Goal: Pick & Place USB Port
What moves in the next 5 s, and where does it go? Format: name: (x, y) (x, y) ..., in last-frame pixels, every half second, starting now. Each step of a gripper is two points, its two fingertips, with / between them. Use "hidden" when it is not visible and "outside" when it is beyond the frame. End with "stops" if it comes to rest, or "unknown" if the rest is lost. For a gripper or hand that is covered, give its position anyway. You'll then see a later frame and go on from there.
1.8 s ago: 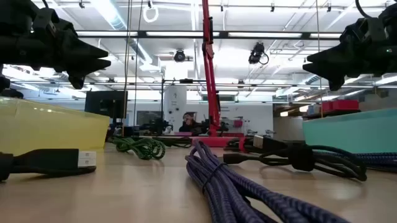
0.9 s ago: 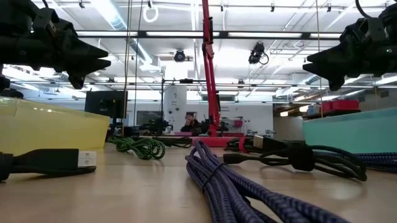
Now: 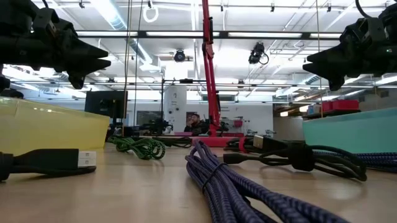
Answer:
green braided USB cable: (118, 141) (118, 141) (118, 141) (118, 141) (118, 141) (118, 141) (118, 141) (118, 141) (117, 140) (138, 107) (168, 71)
robot's left gripper: (110, 63)/(107, 55) (111, 62)/(109, 54) (109, 29)/(107, 20) (123, 73)/(128, 73) (110, 114)/(118, 112) (114, 133)/(122, 131) (113, 135)/(121, 134) (112, 139)/(120, 139) (116, 142)/(119, 142) (137, 114)/(138, 114) (186, 33)/(186, 32)
robot's right gripper: (307, 60)/(303, 68) (307, 60)/(303, 68) (318, 10)/(314, 22) outside outside outside outside outside outside (276, 8)/(272, 17) (262, 10)/(259, 20)

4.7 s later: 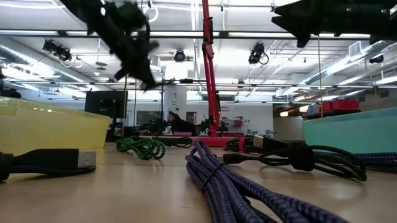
green braided USB cable: (153, 85) (178, 61) (204, 37) (233, 27) (265, 39) (339, 69) (371, 86) hidden hidden hidden hidden
robot's left gripper: (157, 82)/(157, 81) (199, 20)/(199, 20) (225, 21)/(225, 21) (225, 26)/(226, 24) (204, 25)/(207, 20) (173, 25)/(175, 22) (170, 31)/(172, 28) stops
robot's right gripper: (273, 11)/(271, 20) (256, 7)/(253, 18) (234, 4)/(231, 15) (220, 11)/(220, 12) (249, 30)/(249, 31) (327, 72)/(327, 73) (368, 100)/(369, 102) (343, 100)/(349, 102) (307, 91)/(314, 91) (310, 122)/(316, 119) (301, 132)/(307, 129)

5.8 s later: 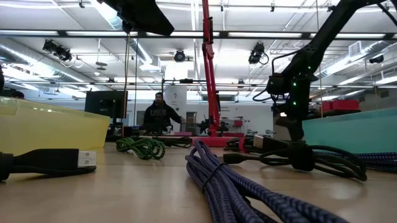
green braided USB cable: (297, 144) (297, 144) (297, 144) (296, 110) (310, 71) (342, 50) hidden hidden hidden hidden hidden
robot's left gripper: (171, 35)/(174, 32) (172, 39)/(175, 36) (172, 39)/(175, 37) (172, 39)/(175, 37) (172, 40)/(175, 37) (170, 42)/(173, 39) (170, 43)/(172, 41) (170, 43)/(172, 41) (169, 44)/(172, 41) (163, 82)/(164, 83) (160, 121)/(161, 122)
robot's right gripper: (293, 143)/(299, 140) (298, 150)/(303, 148) (295, 145)/(296, 145) (288, 110)/(288, 110) (302, 66)/(302, 66) (330, 46)/(330, 46) (362, 58)/(362, 58) outside (387, 100)/outside (303, 48)/(313, 56) (277, 21)/(282, 32)

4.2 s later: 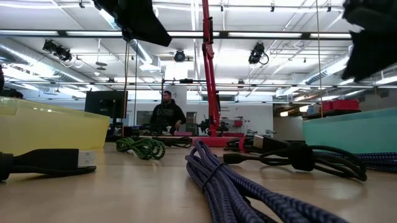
black coiled USB cable: (167, 142) (167, 142) (167, 142) (166, 140) (163, 136) (160, 132) hidden hidden hidden hidden hidden
robot's left gripper: (168, 47)/(170, 44) (158, 112)/(160, 112) (164, 119)/(167, 120) (170, 134)/(173, 136) (166, 149)/(167, 151) (165, 128)/(166, 128) (112, 79)/(113, 80) (37, 89)/(39, 90) (31, 91)/(42, 92) (87, 68)/(95, 68) (105, 57)/(111, 57)
robot's right gripper: (338, 78)/(351, 81) (283, 21)/(289, 34) (274, 40)/(280, 49) (269, 42)/(274, 51) (269, 42)/(274, 51) (270, 43)/(274, 52) (273, 52)/(277, 58) (272, 52)/(277, 58) (272, 52)/(277, 58) (260, 73)/(267, 73) (257, 93)/(264, 95)

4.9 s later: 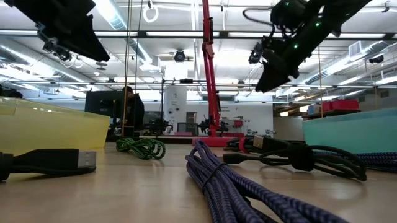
black coiled USB cable: (259, 142) (259, 142) (259, 142) (259, 142) (259, 142) (259, 142) (259, 142) (229, 86) (209, 32) hidden hidden
robot's left gripper: (103, 60)/(109, 59) (107, 56)/(113, 55) (107, 55)/(113, 55) (107, 55)/(113, 55) (107, 57)/(112, 57) (106, 58)/(112, 57) (106, 58)/(112, 57) (116, 44)/(123, 42) (141, 14)/(147, 11) outside outside
robot's right gripper: (255, 91)/(262, 92) (258, 104)/(259, 102) (264, 133)/(260, 129) (257, 134)/(254, 130) (257, 144)/(253, 140) (260, 150)/(256, 146) (256, 148)/(255, 148) (219, 89)/(219, 89) outside outside outside

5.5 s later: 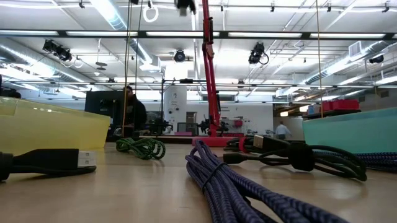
black coiled USB cable: (185, 2) (96, 38) (25, 67) hidden hidden hidden hidden hidden hidden hidden hidden
green braided USB cable: (141, 148) (141, 148) (141, 148) (141, 148) (141, 148) (141, 148) (141, 148) (141, 148) (142, 148) (150, 141) (163, 109)
robot's left gripper: outside (104, 49)/(105, 48) (16, 81)/(17, 81) (8, 97)/(9, 97) (13, 103)/(22, 104) (85, 77)/(81, 74) (122, 69)/(111, 70) (126, 122)/(112, 127) (135, 137)/(121, 142) (134, 151)/(126, 154) (169, 114)/(168, 115)
robot's right gripper: outside (194, 4)/(190, 19) (200, 31)/(199, 41) (215, 59)/(217, 61) (218, 60)/(219, 63) (225, 83)/(227, 86) (205, 50)/(204, 63) (199, 17)/(194, 37) (198, 16)/(194, 36) (199, 17)/(194, 37) (200, 44)/(200, 55)

